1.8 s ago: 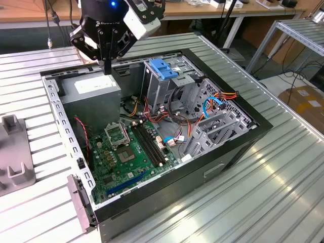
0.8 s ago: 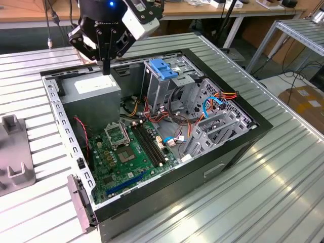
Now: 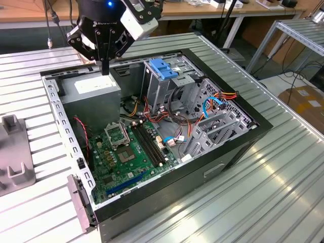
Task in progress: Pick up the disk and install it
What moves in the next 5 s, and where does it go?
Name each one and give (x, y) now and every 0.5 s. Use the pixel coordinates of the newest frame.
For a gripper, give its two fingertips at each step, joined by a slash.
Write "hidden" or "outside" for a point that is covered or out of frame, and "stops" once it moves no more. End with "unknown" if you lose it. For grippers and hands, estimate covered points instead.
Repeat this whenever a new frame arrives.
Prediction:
gripper: (105, 73)/(105, 73) (104, 73)/(104, 73) (104, 73)/(104, 73) (103, 73)/(103, 73) (102, 73)/(102, 74) (101, 74)/(101, 74) (101, 74)/(100, 74) (100, 74)/(100, 74) (99, 74)/(99, 74) stops

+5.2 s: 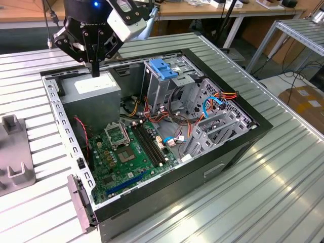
gripper: (96, 75)/(96, 75) (96, 75)/(96, 75) (95, 75)/(95, 75) (94, 75)/(94, 75) (92, 75)/(92, 76) (91, 76)/(91, 76) (90, 76)/(89, 76) (88, 76)/(88, 76) (87, 76)/(87, 76) stops

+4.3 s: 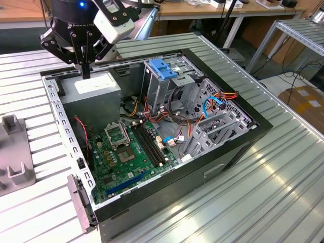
gripper: (87, 77)/(87, 77) (86, 77)/(86, 77) (85, 77)/(84, 77) (83, 77)/(83, 77) (82, 78)/(82, 78) (80, 78)/(80, 78) (78, 78)/(78, 78) (75, 79)/(75, 79) (73, 79)/(73, 79) (71, 80)/(71, 80) (69, 80)/(69, 80)

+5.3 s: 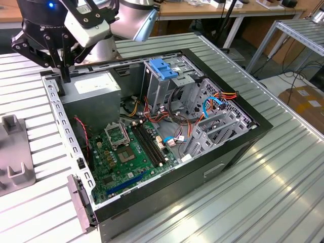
gripper: (68, 80)/(68, 80) (66, 81)/(66, 81) (62, 82)/(62, 82) (59, 82)/(59, 82) (56, 83)/(56, 83) (52, 84)/(52, 84) (48, 84)/(48, 84) (45, 84)/(45, 84) (41, 85)/(40, 85) (35, 86)/(35, 86) (30, 87)/(30, 87)

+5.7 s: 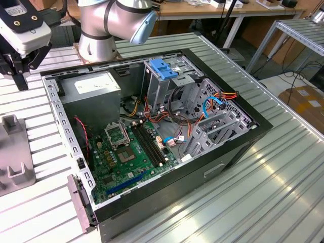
gripper: (25, 88)/(25, 88) (21, 89)/(21, 89) (17, 90)/(17, 90) (13, 90)/(13, 91) (10, 91)/(10, 91) (6, 92)/(6, 92) (3, 93)/(3, 93) outside outside outside outside

